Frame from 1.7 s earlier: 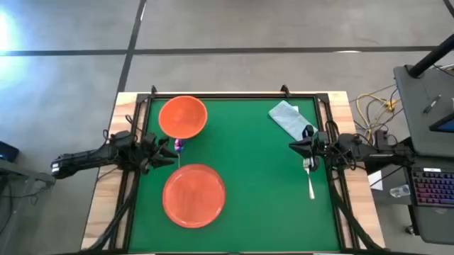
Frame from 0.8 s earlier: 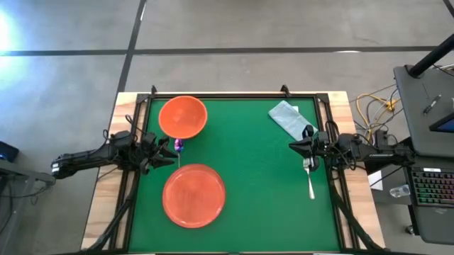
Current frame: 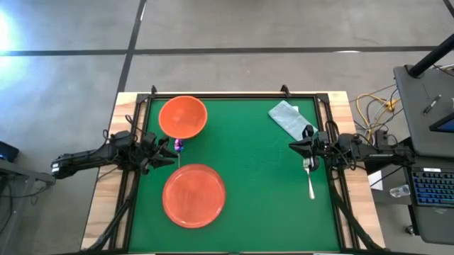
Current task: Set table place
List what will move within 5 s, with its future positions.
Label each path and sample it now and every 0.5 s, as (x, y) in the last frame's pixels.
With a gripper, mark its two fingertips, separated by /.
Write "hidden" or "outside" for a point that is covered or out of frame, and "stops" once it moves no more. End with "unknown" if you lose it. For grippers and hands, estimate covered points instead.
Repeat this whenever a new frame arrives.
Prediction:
robot's left gripper: (179, 158)/(176, 163) (179, 158)/(176, 163) (179, 158)/(176, 163) (179, 158)/(176, 163) (177, 141)/(174, 144) (168, 120)/(165, 122) (170, 125)/(168, 128) (174, 152)/(174, 152) (163, 172)/(163, 172) (154, 183)/(154, 183) (153, 194)/(153, 194)
robot's right gripper: (290, 146)/(289, 145) (290, 146)/(289, 145) (290, 146)/(289, 145) (303, 144)/(302, 143) (264, 133)/(264, 132) (246, 117)/(246, 116) (233, 107)/(234, 107) (244, 122)/(244, 122) (253, 136)/(254, 135) (252, 143)/(252, 143) (249, 143)/(250, 142)

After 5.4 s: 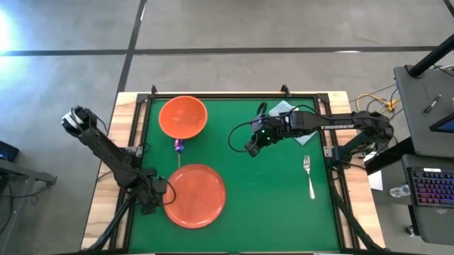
orange plate: (194, 196) (202, 196) (213, 194) (222, 193) (230, 191) stops
robot's left gripper: (157, 198)/(157, 198) (166, 202)/(166, 202) (190, 195)/(190, 195) (203, 182)/(203, 182) (194, 178)/(194, 178) (191, 167)/(191, 167) (184, 145)/(184, 145) (177, 134)/(180, 137) (167, 130)/(170, 132) (164, 128)/(166, 131) (162, 126)/(165, 129)
robot's right gripper: (250, 143)/(250, 142) (250, 143)/(250, 143) (252, 150)/(252, 150) (268, 163)/(268, 162) (270, 186)/(271, 185) (261, 185)/(261, 184) (248, 158)/(249, 157) (224, 135)/(229, 133) (206, 121)/(211, 120) (201, 119)/(207, 117) (204, 117)/(209, 115)

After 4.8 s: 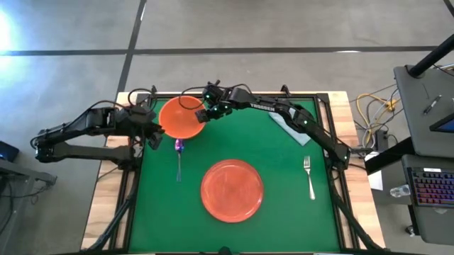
orange bowl: (182, 118) (190, 122) (202, 130) (218, 148) (231, 169) (235, 181) (231, 181) (231, 186) stops
robot's left gripper: (162, 127)/(165, 130) (162, 126)/(165, 129) (162, 124)/(165, 127) (165, 125)/(167, 128) (168, 125)/(170, 128) (173, 125)/(176, 128) stops
robot's right gripper: (202, 119)/(207, 118) (207, 113)/(210, 112) (217, 114)/(217, 114) (234, 136)/(234, 135) (236, 149)/(236, 149) (241, 160)/(241, 160) (239, 161)/(239, 161) (239, 164)/(239, 164) (239, 169)/(240, 168) (236, 165)/(238, 162) (231, 157)/(233, 152)

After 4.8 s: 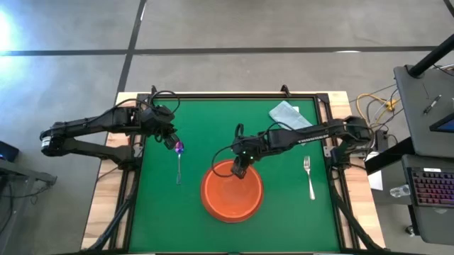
iridescent purple spoon: (179, 161) (179, 161) (179, 161) (179, 161) (179, 161) (179, 161) (180, 162) (181, 164) (192, 166) (206, 173) (213, 186)
robot's left gripper: (175, 126)/(177, 129) (177, 126)/(180, 128) (171, 143)/(175, 143) (178, 152)/(181, 153) (180, 161)/(184, 161) (179, 161)/(183, 161) (181, 158)/(181, 158) (184, 160)/(184, 160) (198, 157)/(198, 157) (211, 173)/(211, 173) (220, 189)/(220, 189)
robot's right gripper: (233, 165)/(236, 161) (237, 135)/(241, 132) (252, 131)/(256, 128) (257, 129)/(261, 126) (259, 133)/(264, 129) (259, 132)/(263, 128) (259, 132)/(263, 129) (259, 132)/(263, 129) (269, 129)/(272, 127) (265, 149)/(265, 149) (270, 154)/(270, 154)

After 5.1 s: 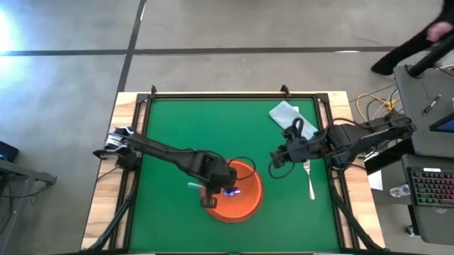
silver fork: (309, 177) (309, 177) (309, 177) (309, 177) (309, 177) (309, 177) (309, 177) (303, 181) (293, 187) (281, 196) (277, 200)
robot's left gripper: (220, 189)/(220, 189) (221, 188)/(221, 188) (226, 190)/(225, 192) (226, 184)/(226, 186) (227, 180)/(227, 182) (224, 181)/(224, 183) (224, 180)/(224, 182) (223, 180)/(223, 182) (223, 180)/(223, 182) (221, 184)/(221, 186) (217, 188)/(217, 191)
robot's right gripper: (271, 154)/(271, 154) (271, 152)/(271, 152) (271, 151)/(271, 151) (280, 156)/(280, 156) (287, 165)/(287, 165) (303, 179)/(307, 178) (308, 179)/(312, 178) (305, 178)/(309, 177) (289, 185)/(289, 185) (277, 193)/(278, 193) (281, 195)/(282, 195)

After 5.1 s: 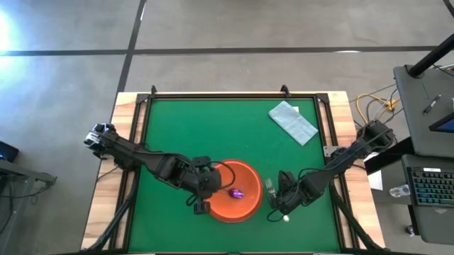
silver fork: (277, 200) (279, 200) (279, 200) (279, 200) (279, 200) (279, 200) (277, 198) (273, 193) (269, 188) stops
robot's left gripper: (217, 189)/(217, 191) (213, 188)/(213, 191) (210, 183)/(210, 186) (203, 180)/(204, 182) (204, 178)/(204, 180) (204, 178)/(205, 180) (204, 178)/(205, 180) (204, 177)/(205, 179) (204, 177)/(205, 179) (204, 177)/(205, 179) (212, 180)/(212, 182)
robot's right gripper: (280, 198)/(281, 198) (286, 214)/(286, 213) (284, 224)/(285, 223) (281, 221)/(282, 221) (289, 219)/(290, 219) (291, 223)/(291, 223) (285, 221)/(286, 220) (276, 213)/(277, 213) (270, 210)/(271, 210) (268, 215)/(269, 214) (243, 194)/(244, 194)

